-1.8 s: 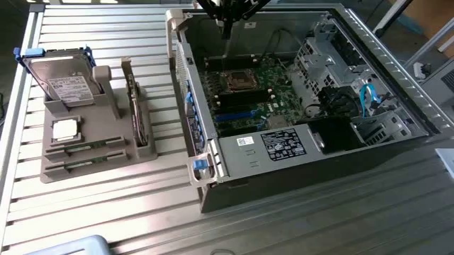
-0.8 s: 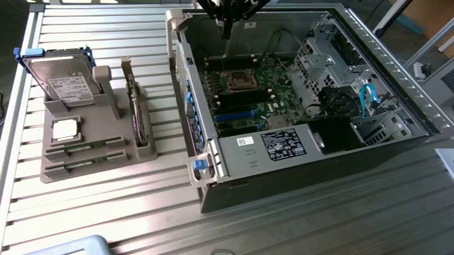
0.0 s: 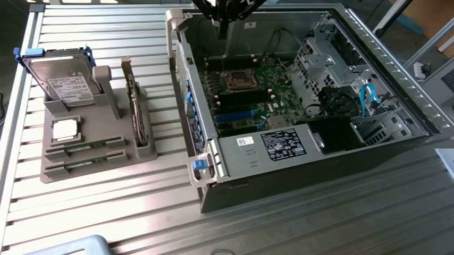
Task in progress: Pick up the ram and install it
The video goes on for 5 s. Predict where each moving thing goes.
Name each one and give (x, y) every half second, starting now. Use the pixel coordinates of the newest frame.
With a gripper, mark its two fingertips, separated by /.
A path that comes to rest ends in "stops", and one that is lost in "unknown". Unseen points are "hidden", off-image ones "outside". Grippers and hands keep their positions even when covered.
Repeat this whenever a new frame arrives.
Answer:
gripper: (224, 35)/(223, 35) (218, 35)/(218, 35) (213, 36)/(212, 36) (203, 36)/(202, 36) (193, 37)/(193, 37) (184, 37)/(184, 37) (176, 38)/(175, 38) (166, 38)/(165, 38) (156, 39)/(155, 39) (147, 40)/(147, 40) (138, 40)/(138, 40)

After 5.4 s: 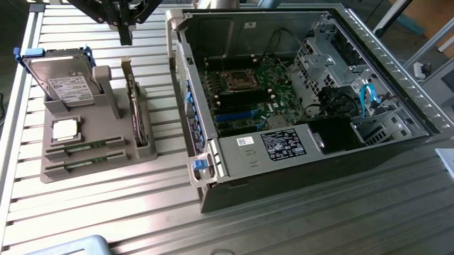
gripper: (129, 41)/(129, 41) (118, 41)/(118, 41) (107, 42)/(106, 42) (95, 43)/(95, 43) (84, 43)/(84, 43) (75, 44)/(74, 44) (68, 44)/(67, 44) (67, 44)/(67, 44) (67, 45)/(66, 45) (67, 48)/(66, 48) (66, 52)/(66, 52)

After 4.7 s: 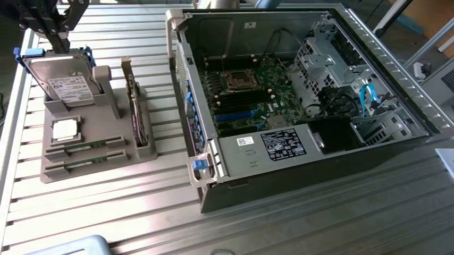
gripper: (67, 49)/(66, 49) (66, 54)/(66, 54) (66, 59)/(65, 59) (65, 63)/(65, 63) (65, 66)/(64, 66) (64, 71)/(64, 71) (64, 75)/(64, 75) (64, 78)/(63, 78) stops

